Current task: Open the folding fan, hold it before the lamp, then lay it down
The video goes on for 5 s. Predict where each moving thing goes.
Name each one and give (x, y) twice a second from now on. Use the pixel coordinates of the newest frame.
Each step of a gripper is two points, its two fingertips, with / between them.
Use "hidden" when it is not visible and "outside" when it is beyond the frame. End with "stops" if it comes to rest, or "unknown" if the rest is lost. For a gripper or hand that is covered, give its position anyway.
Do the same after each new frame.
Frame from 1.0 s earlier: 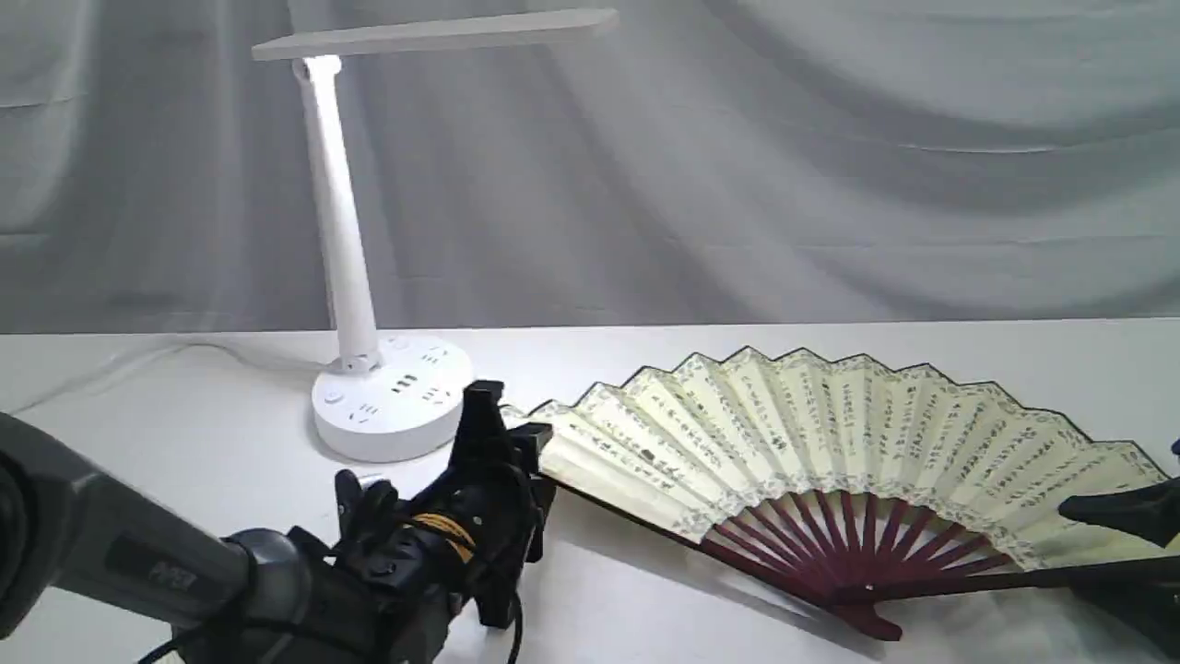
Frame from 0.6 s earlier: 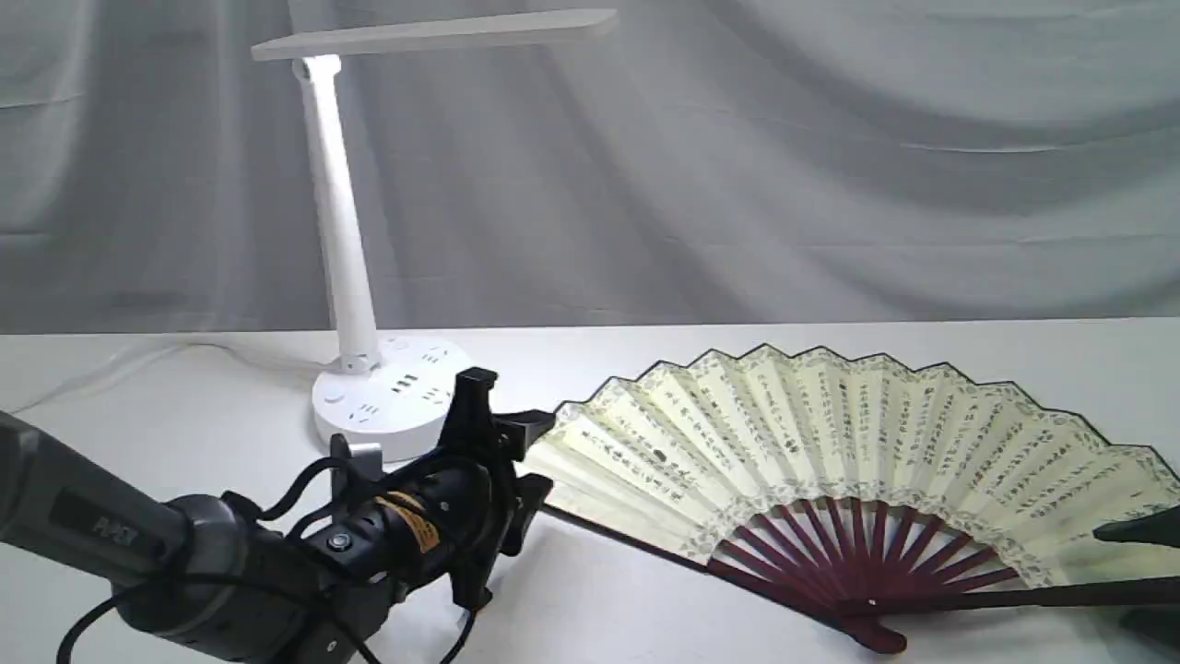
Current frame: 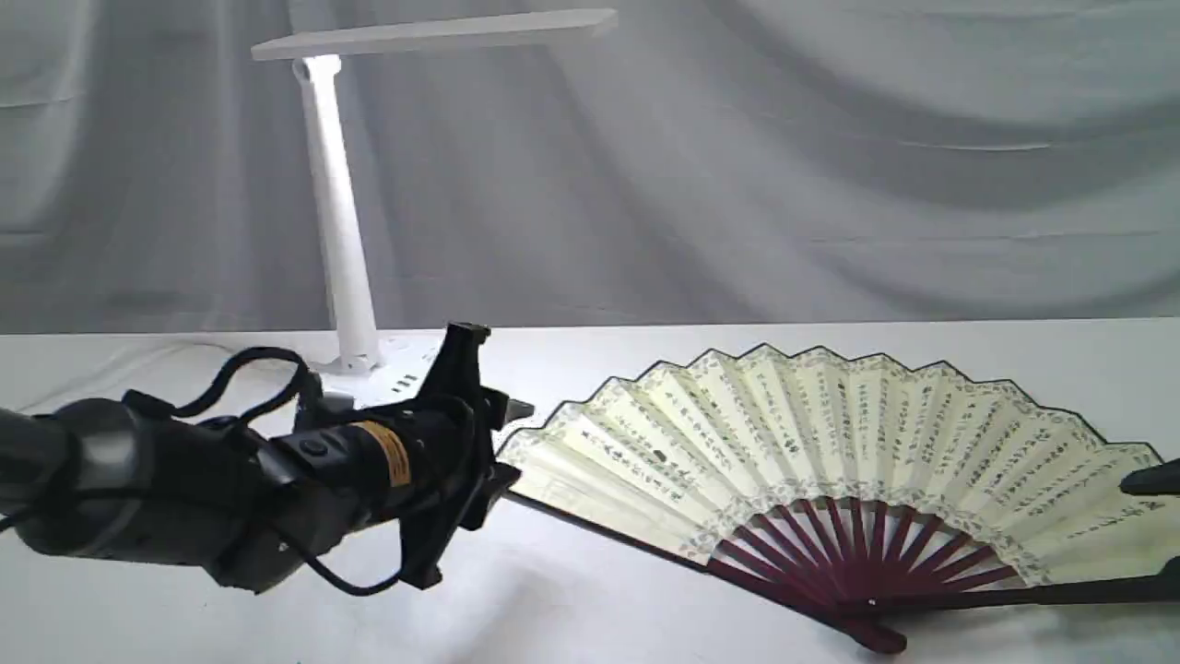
robot's left gripper: (527, 471)/(537, 407) (427, 457)/(439, 437) (300, 519)/(300, 519) (122, 574)/(122, 574) (25, 560)/(25, 560) (11, 563)/(12, 563) outside outside outside outside outside
robot's right gripper: (1124, 489)/(1165, 574) (1115, 482)/(1151, 535) (1018, 583)/(1059, 610) (1045, 559)/(1080, 566) (1102, 542)/(1105, 543) (1168, 556)/(1168, 556) outside outside outside outside outside

